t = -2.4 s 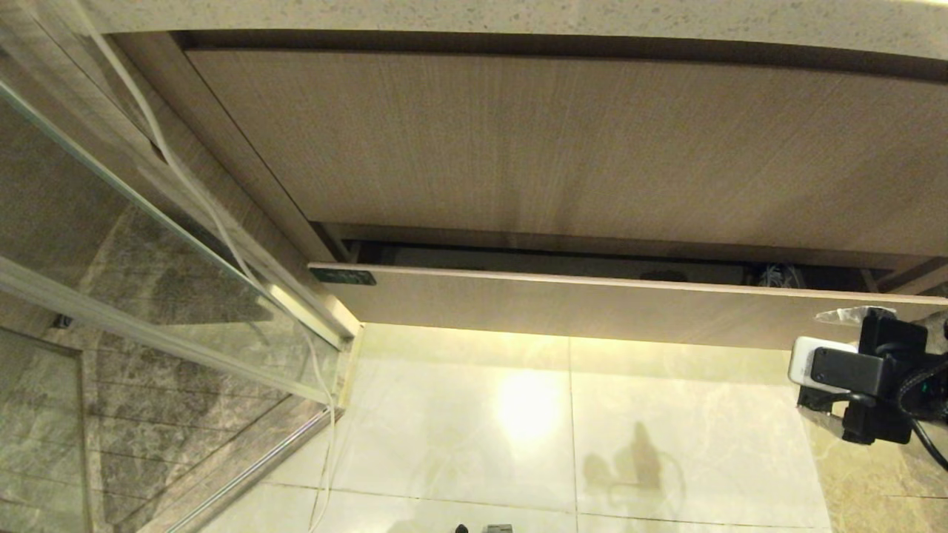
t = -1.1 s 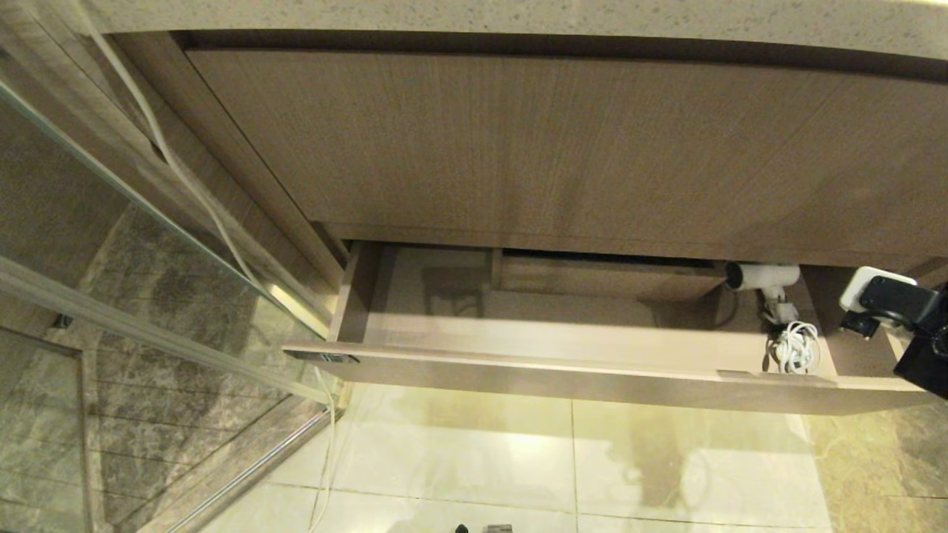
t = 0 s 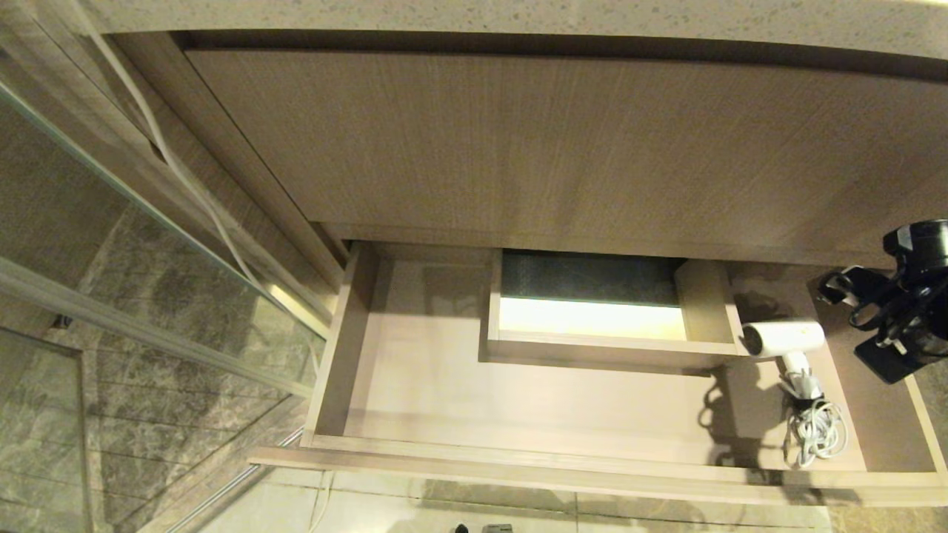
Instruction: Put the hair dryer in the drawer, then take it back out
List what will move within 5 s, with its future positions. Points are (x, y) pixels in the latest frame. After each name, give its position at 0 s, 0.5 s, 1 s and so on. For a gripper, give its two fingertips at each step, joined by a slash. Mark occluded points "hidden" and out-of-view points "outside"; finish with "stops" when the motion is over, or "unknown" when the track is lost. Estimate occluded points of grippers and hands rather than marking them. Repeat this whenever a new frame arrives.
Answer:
robot's right gripper: (888, 354)/(890, 352) (888, 391)/(890, 390) (859, 419)/(861, 419) (811, 406)/(844, 393) (789, 406)/(833, 390) (774, 406)/(821, 390) (768, 395)/(815, 379) (761, 397)/(809, 382) (758, 399)/(806, 385) (770, 396)/(794, 389) (780, 383)/(800, 377)

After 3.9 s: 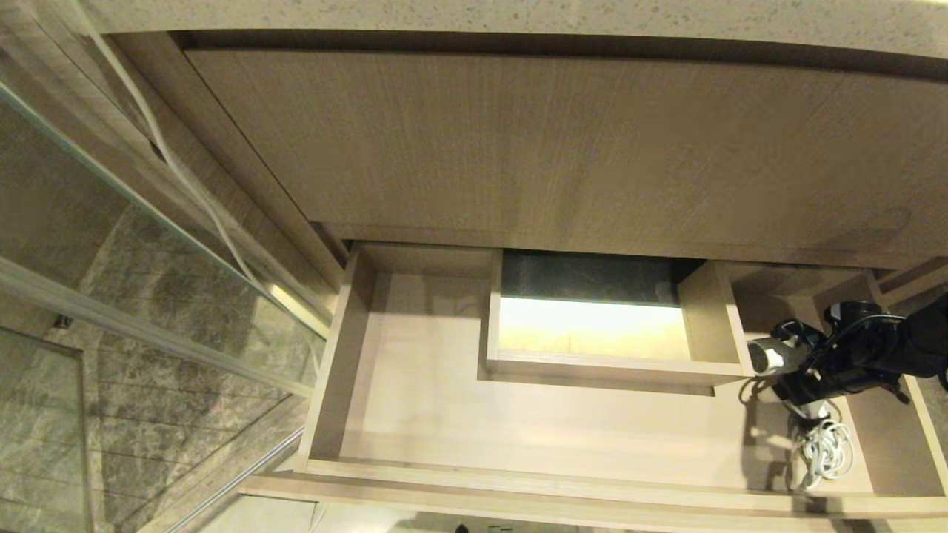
white hair dryer with cord: (803, 394) (807, 389) (810, 384) (818, 379) (850, 369) (902, 358) (942, 337) (946, 297) (946, 264) (944, 252) (940, 300)
robot's right gripper: (758, 399)/(806, 385) (768, 397)/(795, 389) (779, 385)/(798, 379) (796, 373)/(816, 366) (824, 368)/(845, 357) (890, 367)/(911, 349) outside outside outside outside outside

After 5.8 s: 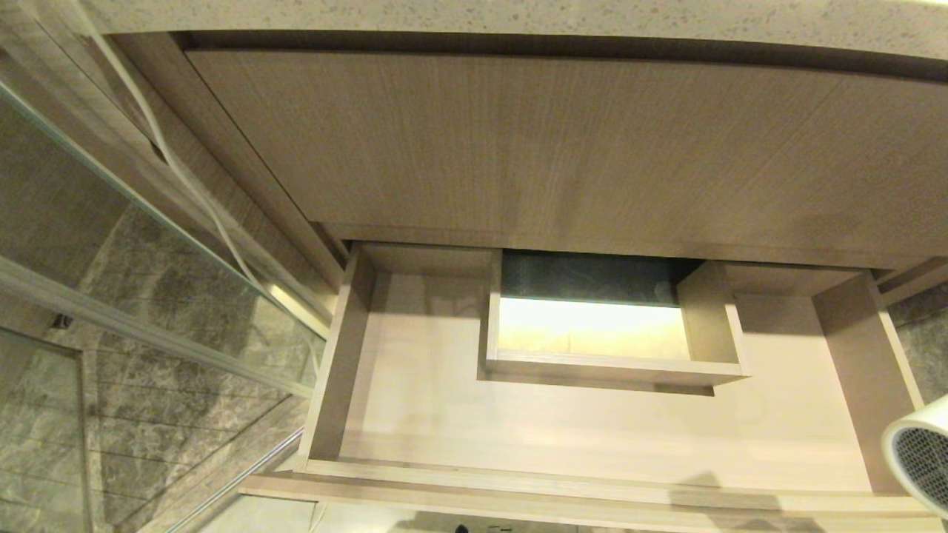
wooden drawer: (616, 385) (616, 385) (617, 388) (621, 414) (622, 421) (622, 423) (618, 426) (608, 431) (597, 437) (589, 442) (588, 450)
white hair dryer with cord: (933, 459) (933, 408) (929, 378) (929, 381) (930, 395) (930, 404) (930, 412) (931, 418) stops
robot's right gripper: (940, 495)/outside (941, 440)/outside (936, 408)/outside (939, 409)/outside (944, 421)/outside (947, 435)/outside outside outside outside outside outside

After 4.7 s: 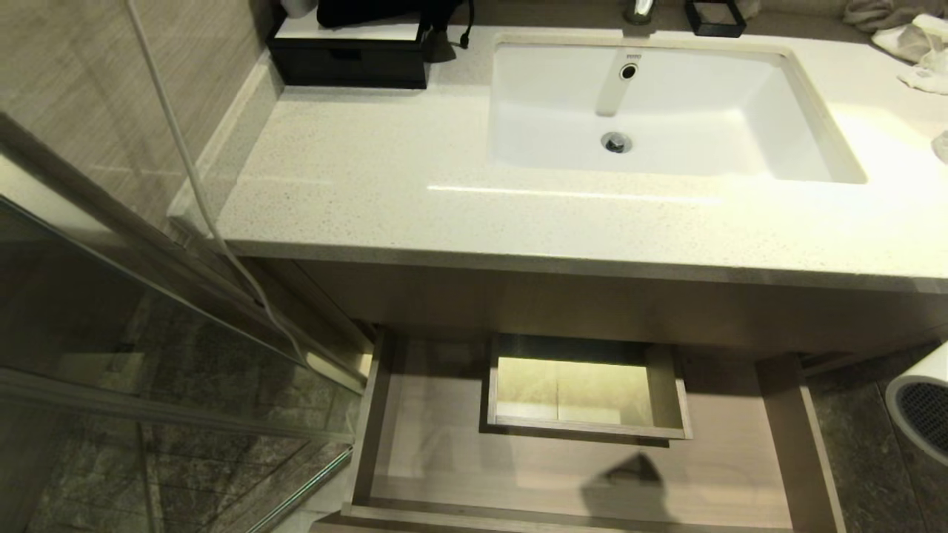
wooden drawer: (587, 444) (590, 456) (593, 467) (596, 477) stops
white hair dryer with cord: (932, 423) (932, 426) (933, 428) (934, 413) (938, 365) (902, 281) (822, 232) (757, 220) (737, 208) (735, 217) (742, 234)
robot's right gripper: outside outside outside outside outside (871, 308)/(880, 262) (766, 239)/(770, 209) (708, 239)/(701, 207) (688, 234)/(681, 199) (692, 251)/(677, 206) (706, 248)/(693, 207)

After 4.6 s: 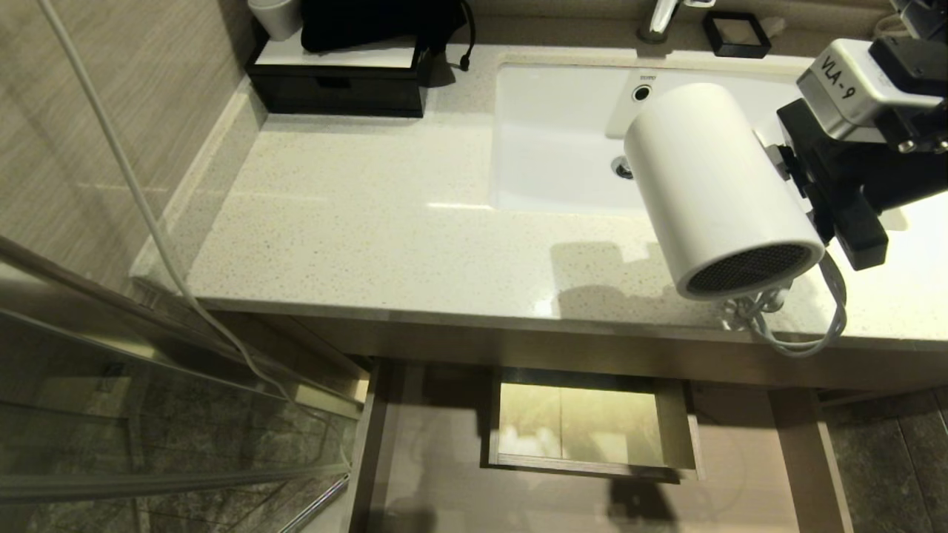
white hair dryer with cord: (735, 219) (744, 238) (754, 256) (750, 272) (699, 276) (696, 273) stops
robot's right gripper: (692, 250)/(676, 206) (712, 249)/(700, 207) (738, 276)/(722, 234) (732, 304)/(717, 264) (675, 288)/(670, 253) (667, 283)/(664, 249) (673, 296)/(668, 242) (681, 301)/(674, 225) (698, 295)/(692, 208) (723, 290)/(716, 193) (758, 281)/(752, 184)

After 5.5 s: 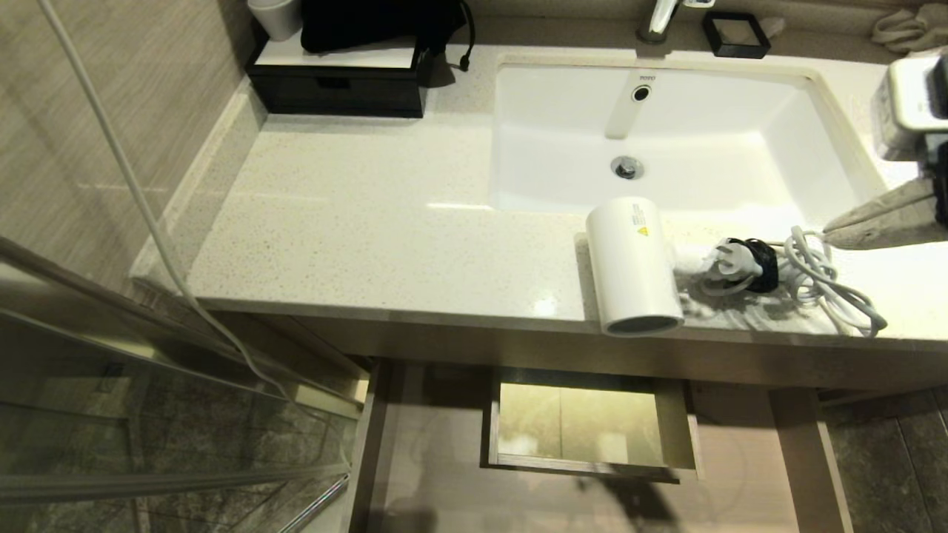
wooden drawer: (597, 483) (597, 483) (597, 483) (597, 481) (593, 465) (586, 429) (584, 402) (584, 399) (588, 397) (593, 392) (601, 382)
white hair dryer with cord: (692, 268) (692, 268) (692, 268) (691, 266) (682, 242) (657, 189) (642, 155) (645, 149) (656, 127) (670, 98) hidden
robot's right gripper: (813, 233)/(813, 229) (937, 263)/(937, 260) outside outside outside outside outside outside outside outside outside

